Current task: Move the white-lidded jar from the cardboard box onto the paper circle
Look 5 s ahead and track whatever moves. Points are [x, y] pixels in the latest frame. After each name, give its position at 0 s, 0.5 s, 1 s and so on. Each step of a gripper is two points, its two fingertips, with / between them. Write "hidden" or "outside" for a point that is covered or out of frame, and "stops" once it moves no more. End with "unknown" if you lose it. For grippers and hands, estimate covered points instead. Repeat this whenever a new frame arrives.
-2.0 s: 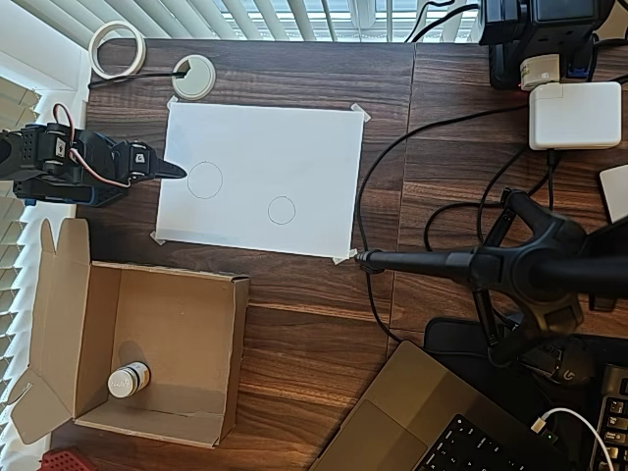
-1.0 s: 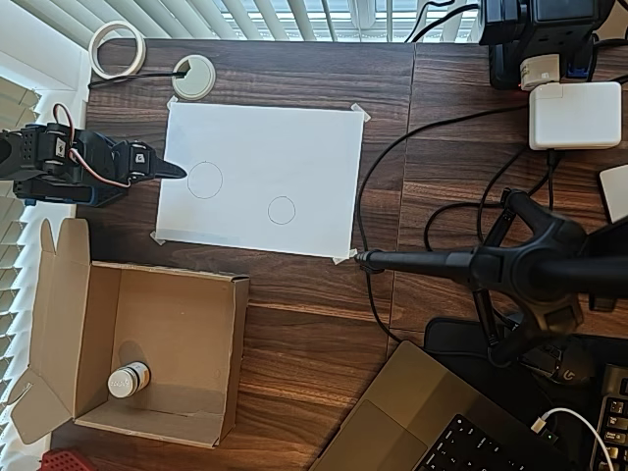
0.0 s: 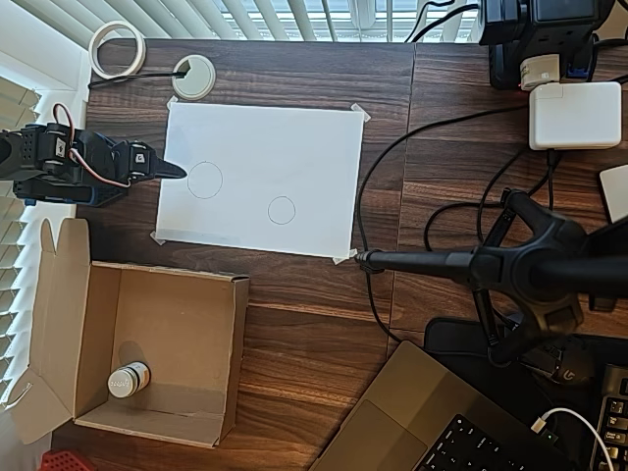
gripper: [186, 176]/[186, 176] [186, 176]/[186, 176] [188, 177]/[194, 175] [184, 196]/[197, 183] [156, 291]/[180, 276] [130, 388]/[164, 376] [103, 418]/[139, 406] [106, 418]/[142, 405] [112, 414]/[147, 400] [118, 407]/[152, 393] [125, 399]/[157, 385]

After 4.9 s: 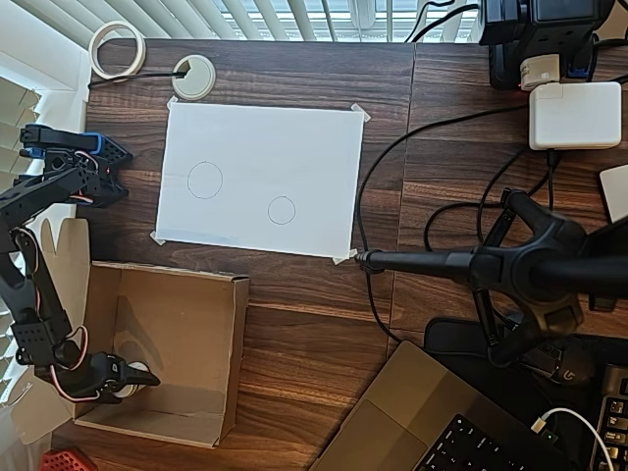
white-lidded jar: [129, 380] [130, 380] [131, 381] [134, 389] [164, 372] [210, 311] [255, 230] [274, 201] [275, 206] stops
gripper: [123, 403]/[156, 388] [128, 391]/[160, 376] [128, 392]/[151, 381] [136, 393]/[159, 381] [149, 406]/[174, 389] [254, 302]/[269, 274] [285, 218]/[289, 191] [294, 216]/[295, 191] [288, 222]/[289, 197] stops

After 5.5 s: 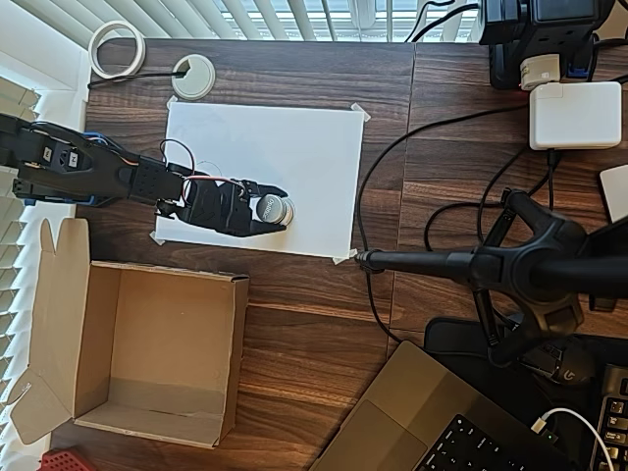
gripper: [288, 226]/[290, 202] [291, 228]/[294, 194] [289, 216]/[299, 173] [230, 183]/[224, 159] [212, 178]/[213, 175] [196, 176]/[196, 176] [191, 178]/[191, 178] stops

